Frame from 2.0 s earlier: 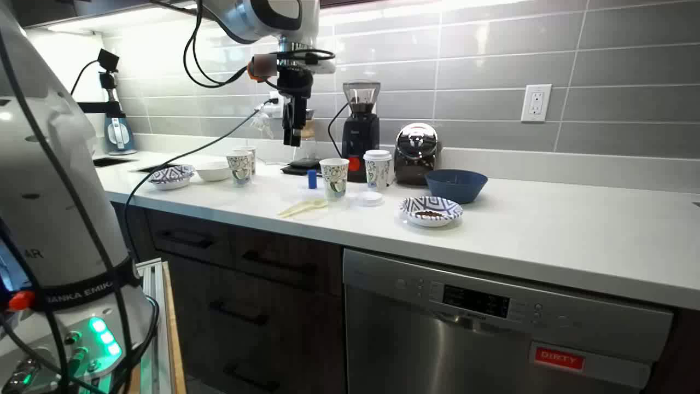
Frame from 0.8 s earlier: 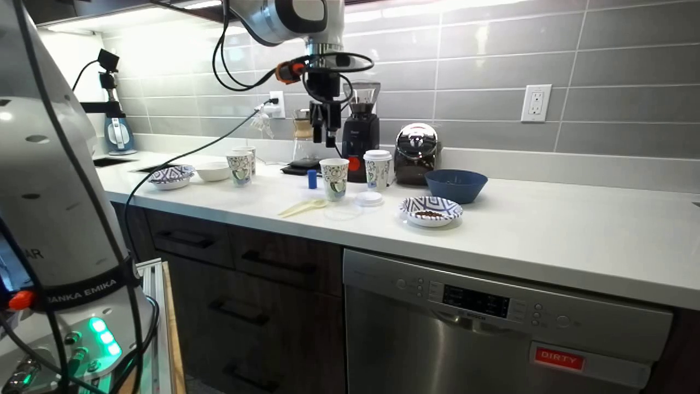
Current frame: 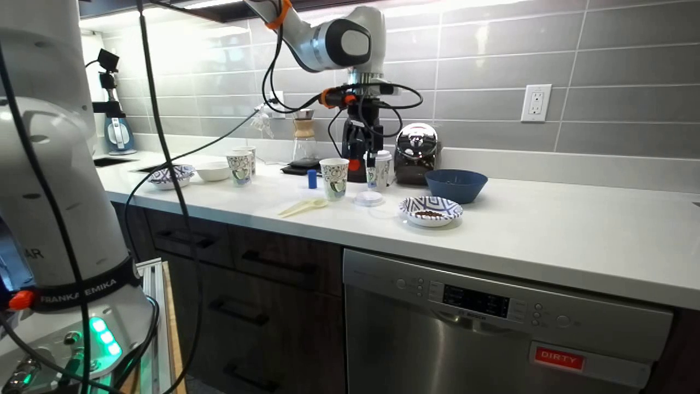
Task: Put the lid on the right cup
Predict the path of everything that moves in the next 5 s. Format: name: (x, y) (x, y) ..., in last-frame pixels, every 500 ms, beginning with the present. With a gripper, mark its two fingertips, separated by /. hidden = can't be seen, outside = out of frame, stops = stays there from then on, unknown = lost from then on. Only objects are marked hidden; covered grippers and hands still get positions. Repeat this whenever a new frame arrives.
white cup lid: (370, 198) (370, 198) (370, 198) (370, 198) (370, 198) (370, 198) (370, 198) (369, 197) (368, 194) (370, 189) (366, 180)
gripper: (370, 166)/(354, 160) (374, 180)/(359, 173) (375, 189)/(359, 181) (375, 193)/(361, 184) (376, 195)/(363, 186) (378, 199)/(365, 189) (378, 201)/(366, 192) (378, 201)/(368, 193) (379, 200)/(371, 194) (381, 193)/(372, 187) (378, 186)/(370, 180)

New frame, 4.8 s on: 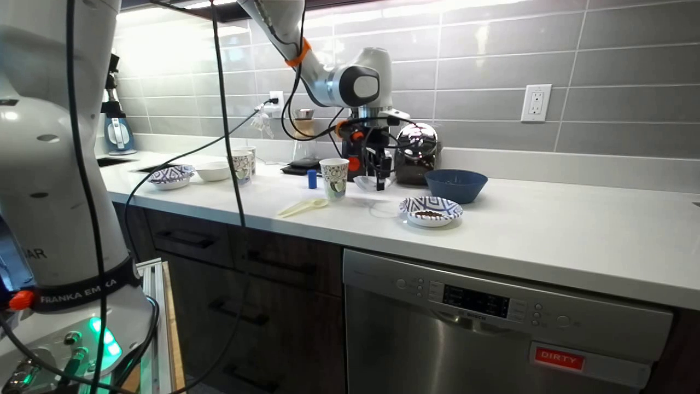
white cup lid: (369, 184) (363, 174) (355, 160) (344, 152) (334, 150) (330, 153) (331, 155) (333, 157) stops
gripper: (380, 189)/(372, 183) (374, 179)/(366, 173) (368, 164)/(360, 158) (355, 153)/(346, 148) (340, 155)/(331, 150) (338, 156)/(328, 151) (340, 157)/(329, 152) (343, 157)/(331, 152) stops

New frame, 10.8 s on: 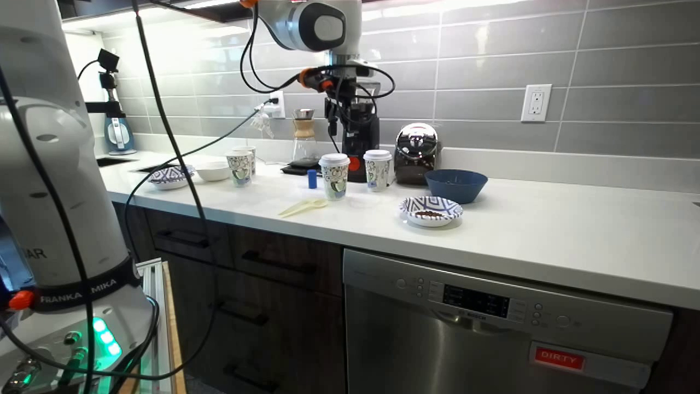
gripper: (348, 144)/(334, 136) (350, 149)/(345, 146) (353, 155)/(352, 155) (351, 157)/(351, 156) (349, 159)/(349, 158) (350, 160)/(350, 160) (351, 156)/(351, 156) (346, 146)/(343, 144) (336, 150)/(328, 145) (336, 156)/(327, 152) (339, 155)/(329, 151)

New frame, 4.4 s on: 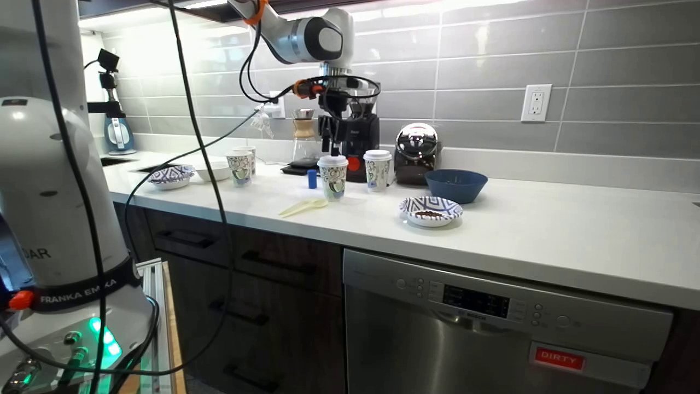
gripper: (335, 156)/(326, 152) (339, 154)/(329, 151) (338, 156)/(329, 153) (337, 160)/(328, 156) (338, 160)/(329, 156) (338, 167)/(328, 163) (340, 171)/(330, 168) (340, 167)/(331, 164) (342, 156)/(332, 153) (341, 152)/(329, 149) (341, 154)/(327, 151)

